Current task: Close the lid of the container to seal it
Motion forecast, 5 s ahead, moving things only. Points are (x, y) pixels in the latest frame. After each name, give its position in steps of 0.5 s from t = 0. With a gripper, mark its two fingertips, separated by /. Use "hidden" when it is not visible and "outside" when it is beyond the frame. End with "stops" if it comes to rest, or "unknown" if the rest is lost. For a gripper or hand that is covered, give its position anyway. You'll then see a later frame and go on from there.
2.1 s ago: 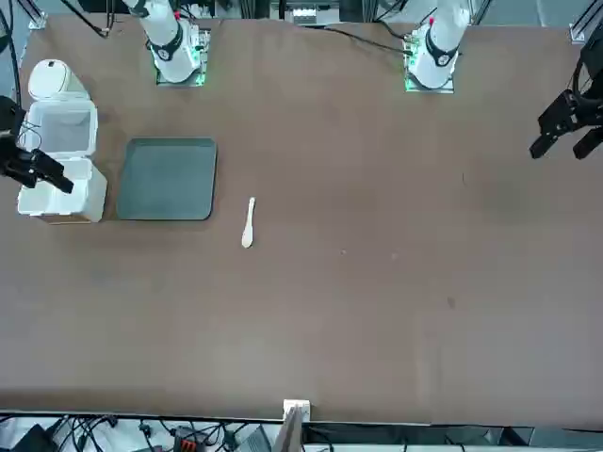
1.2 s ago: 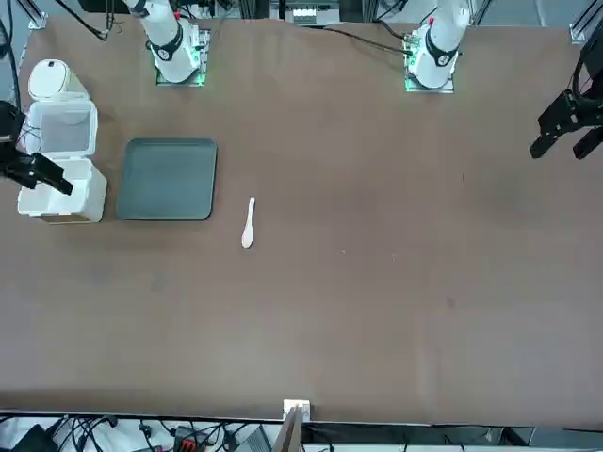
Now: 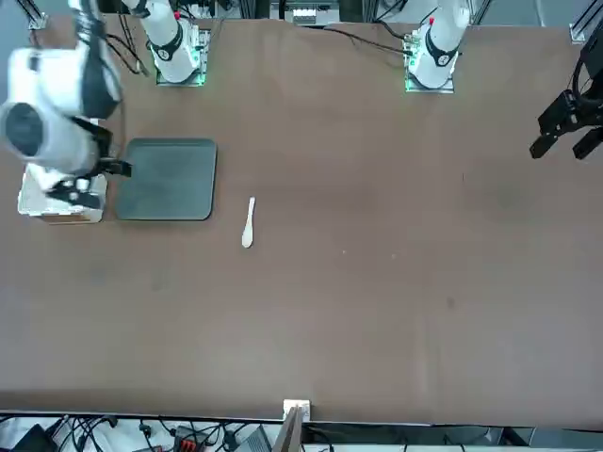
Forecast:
left gripper: (129, 171)/(102, 169) (145, 160)/(124, 157) (140, 150)/(123, 144) (134, 142)/(118, 134) (130, 135)/(116, 125) (128, 135)/(115, 126) (125, 135)/(112, 126) (118, 134)/(106, 124) (112, 132)/(100, 123) stops

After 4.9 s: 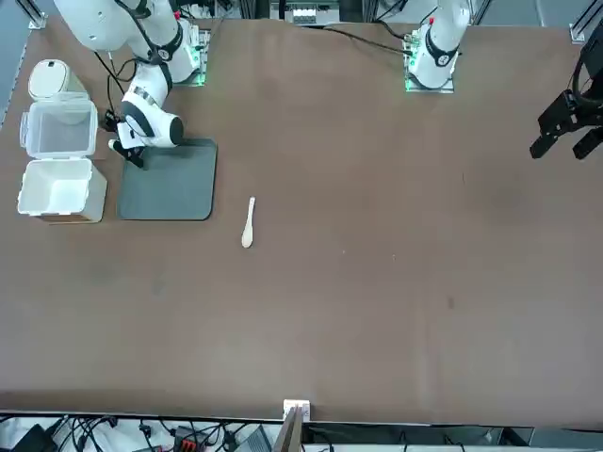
translucent white hinged container lid: (59, 129) (59, 129) (59, 129) (59, 129) (58, 127) (49, 123) (39, 137) (44, 181) stops
left gripper: (109, 129)/(98, 121) (108, 129)/(97, 121) (107, 129)/(96, 121) (105, 129)/(94, 121) (101, 129)/(91, 121) (93, 132)/(83, 123) (80, 135)/(70, 127) (67, 145)/(57, 138) (50, 160)/(38, 154) (42, 168)/(27, 165) (40, 173)/(28, 171)

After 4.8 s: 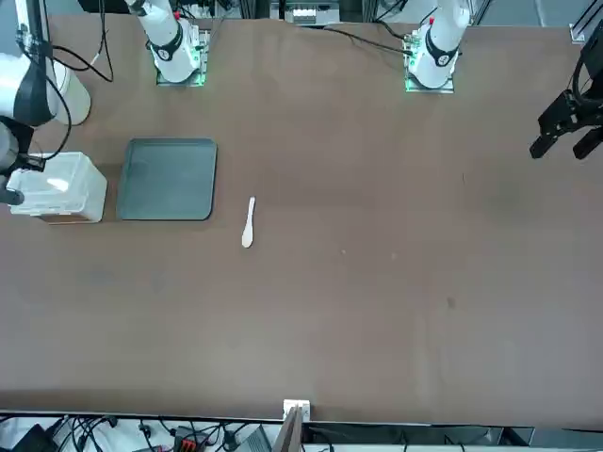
left gripper: (41, 169)/(26, 168) (39, 177)/(29, 175) (45, 185)/(37, 183) (48, 190)/(41, 188) (48, 191)/(41, 189) (51, 186)/(42, 184) (49, 173)/(39, 171) (40, 163)/(29, 162) (33, 147)/(20, 147) (38, 129)/(13, 127) (50, 125)/(14, 123)

